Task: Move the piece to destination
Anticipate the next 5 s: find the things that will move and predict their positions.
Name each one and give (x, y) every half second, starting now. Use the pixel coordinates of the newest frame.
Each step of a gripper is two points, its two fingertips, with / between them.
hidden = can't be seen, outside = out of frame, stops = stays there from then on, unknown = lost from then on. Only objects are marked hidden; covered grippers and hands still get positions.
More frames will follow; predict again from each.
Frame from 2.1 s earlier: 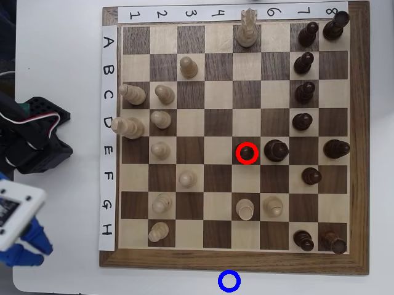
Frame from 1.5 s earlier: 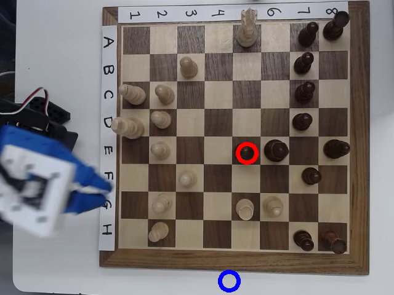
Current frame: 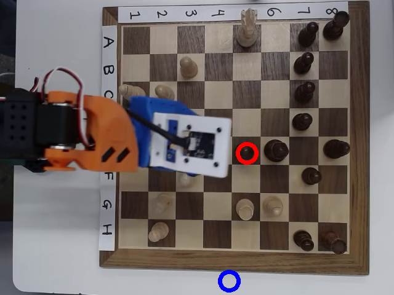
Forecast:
gripper: (220, 131)/(216, 152) (229, 130)/(225, 151) (258, 130)/(254, 151) (259, 130)/(254, 152) (257, 131)/(253, 151) (256, 135)/(252, 155) (258, 136)/(254, 155) (260, 138)/(256, 156) (260, 143)/(259, 149) (260, 145)/(259, 149) (258, 147)/(257, 152)

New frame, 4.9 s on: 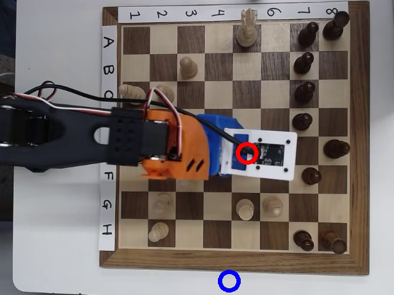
gripper: (259, 145)/(258, 150) (250, 147)/(249, 152) (241, 170)/(239, 176) (241, 215)/(239, 221) (245, 267)/(243, 272) (240, 290)/(237, 294) outside (245, 294)/outside (248, 291)/outside (252, 282)/outside outside

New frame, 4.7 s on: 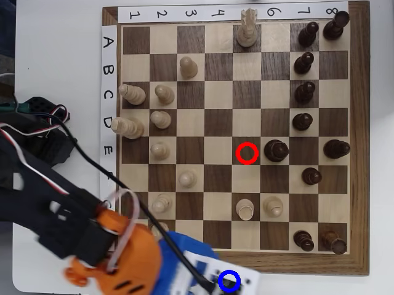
gripper: (244, 289)/outside outside outside (28, 285)/(28, 285) (39, 258)/(39, 258) (41, 247)/(41, 248) (42, 241)/(42, 241) stops

